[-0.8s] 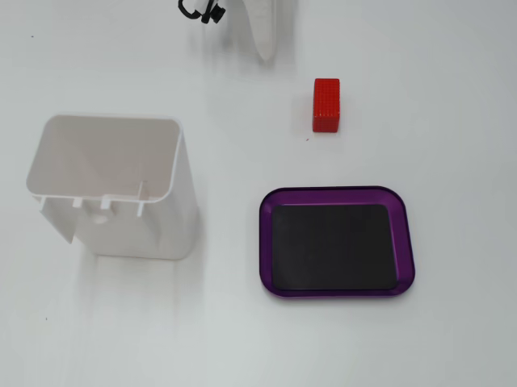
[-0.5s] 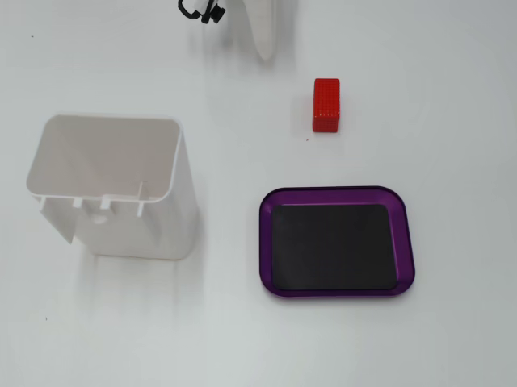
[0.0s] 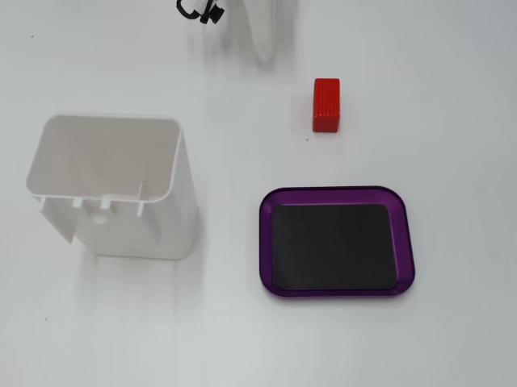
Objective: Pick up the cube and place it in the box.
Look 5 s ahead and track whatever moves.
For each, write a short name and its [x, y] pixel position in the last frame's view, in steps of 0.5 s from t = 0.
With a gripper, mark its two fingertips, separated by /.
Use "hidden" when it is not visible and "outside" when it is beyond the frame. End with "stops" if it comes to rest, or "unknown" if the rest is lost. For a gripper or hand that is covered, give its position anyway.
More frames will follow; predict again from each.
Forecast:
red block: [326, 105] [326, 105] [326, 105] [326, 105] [326, 105] [326, 105] [327, 109] [329, 119] [334, 119] [359, 105] [383, 90]
white robot gripper: [263, 58]/[265, 61] outside [258, 63]/[312, 48] [272, 66]/[337, 51] [285, 71]/[356, 56] [289, 76]/[358, 60] [279, 84]/[348, 68] [277, 100]/[345, 88] [306, 102]/[370, 95] [336, 99]/[380, 99] [366, 97]/[390, 103]

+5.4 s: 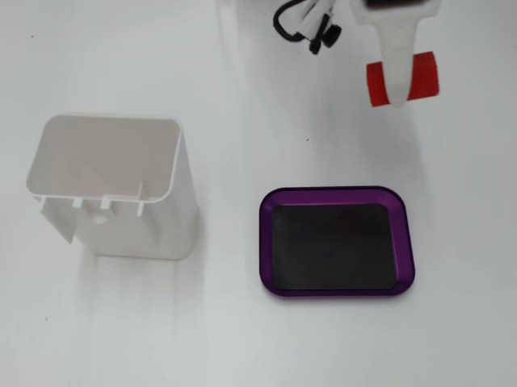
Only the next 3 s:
red block: [402, 79] [446, 154] [411, 195] [376, 236] [341, 277] stops
white robot gripper: [390, 95]/[398, 106] [434, 159]/[453, 178] [402, 147]/[419, 164] [371, 135]/[385, 150] [339, 123]/[351, 135] outside [290, 61]/[292, 65]

